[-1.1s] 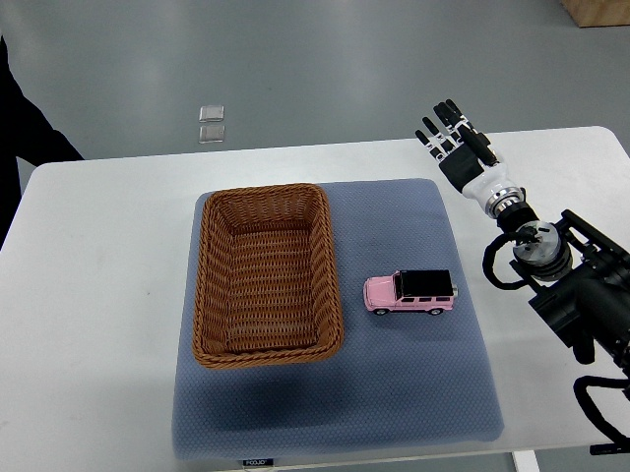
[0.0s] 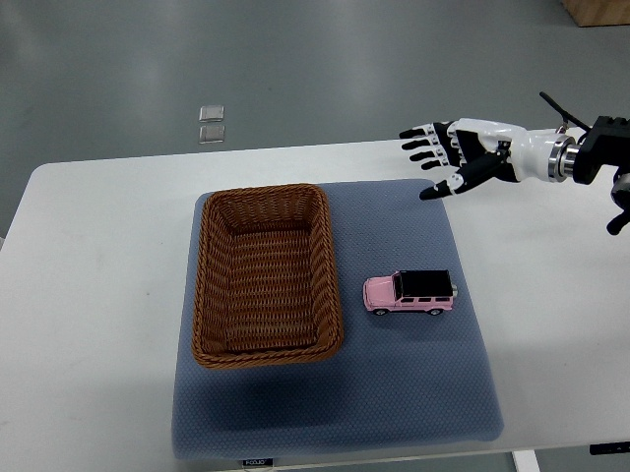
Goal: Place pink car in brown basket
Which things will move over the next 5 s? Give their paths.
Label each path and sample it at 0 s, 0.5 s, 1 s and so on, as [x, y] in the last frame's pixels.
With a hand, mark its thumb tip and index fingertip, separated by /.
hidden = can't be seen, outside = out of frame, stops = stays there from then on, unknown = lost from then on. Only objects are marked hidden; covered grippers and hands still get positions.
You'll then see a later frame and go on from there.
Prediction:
pink toy car: [409, 292] [409, 292] [409, 292] [409, 292] [409, 292] [420, 261] [382, 253] [329, 253] [277, 253] [268, 261] [270, 267]
white and black robot hand: [421, 196]/[401, 135] [466, 278]/[428, 212] [445, 303]/[412, 237] [433, 310]/[402, 248] [424, 309]/[399, 268] [435, 274]/[413, 240] [396, 264]/[375, 231] [344, 263]/[323, 229] [291, 262]/[271, 227] [286, 240]/[266, 198] [296, 198]/[278, 141]

